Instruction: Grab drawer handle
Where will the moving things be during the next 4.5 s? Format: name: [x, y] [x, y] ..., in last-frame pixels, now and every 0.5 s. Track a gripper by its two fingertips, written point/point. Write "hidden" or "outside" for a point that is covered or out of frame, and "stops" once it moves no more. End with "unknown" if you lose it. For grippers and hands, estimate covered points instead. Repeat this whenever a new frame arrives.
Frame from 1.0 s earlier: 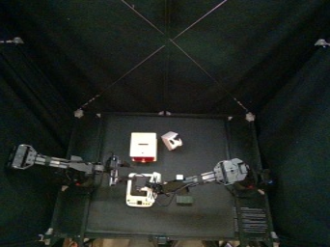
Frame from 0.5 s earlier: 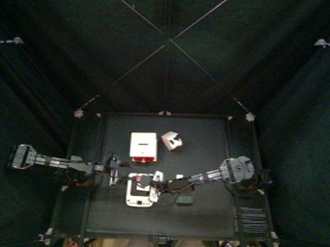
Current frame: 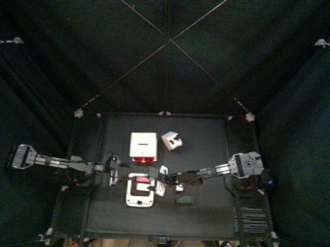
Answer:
robot's left gripper: [134, 167]/[133, 179] [133, 167]/[132, 179] [133, 167]/[131, 179] [134, 163]/[133, 174] [137, 164]/[140, 170] [136, 163]/[140, 167] [138, 163]/[144, 166] [138, 161]/[145, 161] [139, 159]/[147, 159] [141, 158]/[149, 158]
robot's right gripper: [147, 189]/[149, 178] [149, 182]/[152, 172] [149, 180]/[151, 169] [148, 173]/[151, 163] [146, 162]/[149, 152] [145, 151]/[149, 142] [143, 145]/[146, 140] [146, 141]/[147, 140] stops

